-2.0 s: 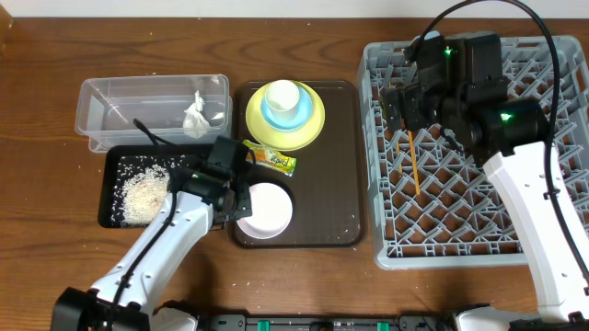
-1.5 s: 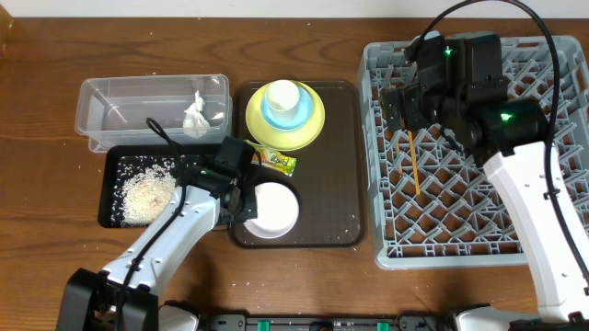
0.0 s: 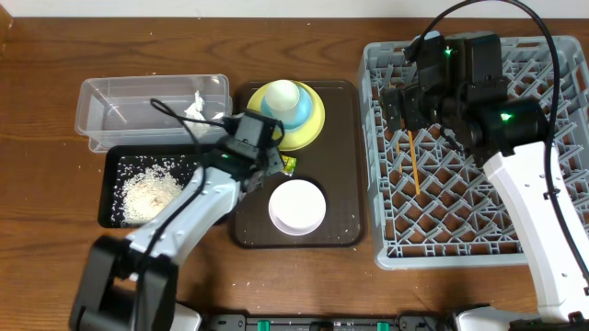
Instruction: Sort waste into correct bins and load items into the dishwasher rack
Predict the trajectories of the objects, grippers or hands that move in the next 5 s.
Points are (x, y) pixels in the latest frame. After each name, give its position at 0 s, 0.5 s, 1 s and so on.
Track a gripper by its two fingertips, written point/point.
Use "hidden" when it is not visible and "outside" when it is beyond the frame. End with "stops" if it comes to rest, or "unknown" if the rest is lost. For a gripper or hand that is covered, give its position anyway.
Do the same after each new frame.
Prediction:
yellow-green snack wrapper: (270, 158) (270, 158) (270, 159) (271, 161) (256, 142) (221, 90) (161, 86) (181, 111) hidden (177, 114) (177, 114)
robot's left gripper: (259, 160)/(272, 155) (261, 166)/(278, 159) (259, 168)/(279, 160) (261, 168)/(276, 162) (267, 163)/(268, 162) (221, 110)/(222, 109) (159, 94)/(160, 94) (149, 101)/(163, 89) (193, 86)/(206, 79) (232, 68)/(248, 64) (255, 91)/(271, 88)

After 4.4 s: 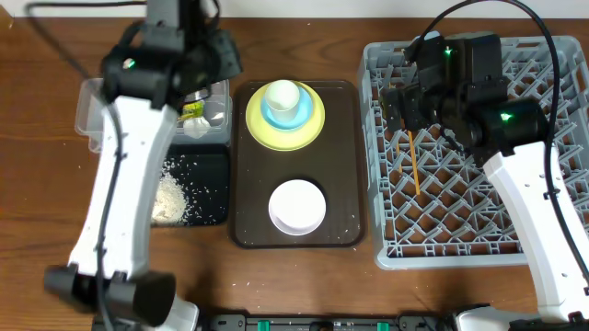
white cup: (283, 99) (283, 99) (283, 99) (283, 99) (283, 100) (284, 100) (286, 88) (296, 72) (314, 79) (334, 86) (350, 97)
robot's left gripper: (221, 60)/(235, 55) (251, 92)/(268, 89) (263, 93)/(278, 91) (261, 93)/(273, 92) (265, 99)/(271, 99) (267, 101)/(268, 101) (267, 96)/(268, 96) (267, 69)/(268, 68) (283, 74)/(283, 73) (318, 90)/(319, 90) (329, 97)/(330, 97)
robot's right gripper: (380, 101)/(428, 85) (380, 101)/(428, 85) (380, 101)/(428, 85) (380, 101)/(428, 85) (380, 101)/(428, 85) (380, 101)/(428, 85) (380, 101)/(428, 85) (375, 103)/(422, 88) (363, 110)/(380, 83) (344, 135)/(348, 95) (346, 128)/(347, 94)

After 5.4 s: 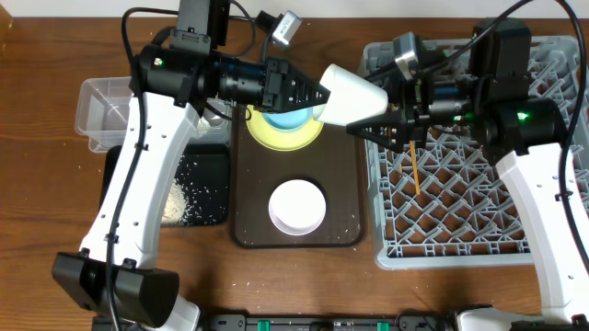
white cup: (351, 97) (363, 86) (369, 86) (354, 106) (348, 95) (359, 78) (392, 72) (399, 76) (391, 86) (390, 91) hidden
robot's left gripper: (329, 97)/(330, 97) (329, 99)/(331, 99) (319, 103)/(321, 102) (314, 94)/(314, 93) (332, 113)/(333, 113) (277, 93)/(281, 92) (229, 101)/(258, 98) (222, 102)/(264, 98) stops
robot's right gripper: (348, 128)/(347, 92) (358, 118)/(357, 89) (370, 103)/(371, 77) (351, 125)/(354, 105) (346, 113)/(349, 88) (357, 90)/(375, 76) (401, 80)/(429, 75) (392, 82)/(417, 78) (385, 92)/(409, 89) (383, 96)/(412, 92) (363, 80)/(371, 77)

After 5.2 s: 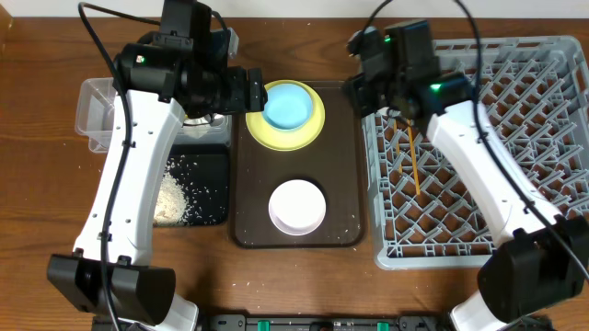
light blue bowl: (287, 107) (287, 107) (287, 107) (288, 107) (306, 110) (339, 117) (372, 124) (397, 129) (401, 121) (392, 125) (393, 124)
robot's left gripper: (221, 102)/(265, 97) (176, 98)/(221, 88) (128, 100)/(174, 83) stops
robot's right gripper: (340, 90)/(348, 86) (302, 115)/(318, 104) (259, 123)/(273, 106) (268, 131)/(275, 122) (276, 130)/(276, 130) (306, 115)/(306, 115) (378, 118)/(378, 118) (405, 130)/(405, 130) (410, 116)/(410, 116) (398, 114)/(398, 114) (399, 112)/(399, 113)

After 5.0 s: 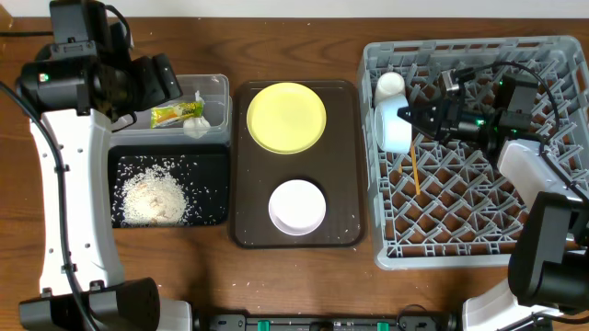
light blue bowl: (393, 124) (399, 122) (404, 129) stops
robot's right gripper: (400, 113)/(400, 113) (428, 105)/(426, 112) (440, 101)/(443, 107) (401, 108)/(418, 106) (303, 179)/(316, 167) (277, 239)/(286, 225) (278, 242)/(286, 228) (281, 242)/(287, 233) (283, 237)/(283, 237) stops

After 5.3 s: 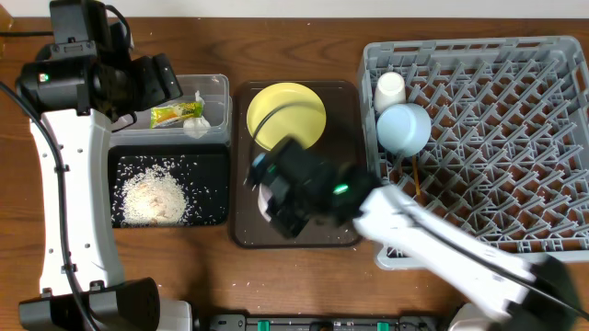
pale pink bowl: (286, 198) (365, 149) (383, 169) (394, 173) (402, 174) (403, 172) (403, 172) (403, 172) (404, 167) (403, 160) (399, 160)
robot's right gripper: (272, 210)/(272, 210) (363, 148)/(363, 148) (394, 167)/(394, 167) (409, 172)/(409, 172) (422, 162)/(423, 163) (438, 153)/(445, 155) (444, 139)/(445, 139) (416, 174)/(416, 174) (413, 184)/(413, 184) (418, 171)/(420, 171) (406, 155)/(409, 155)

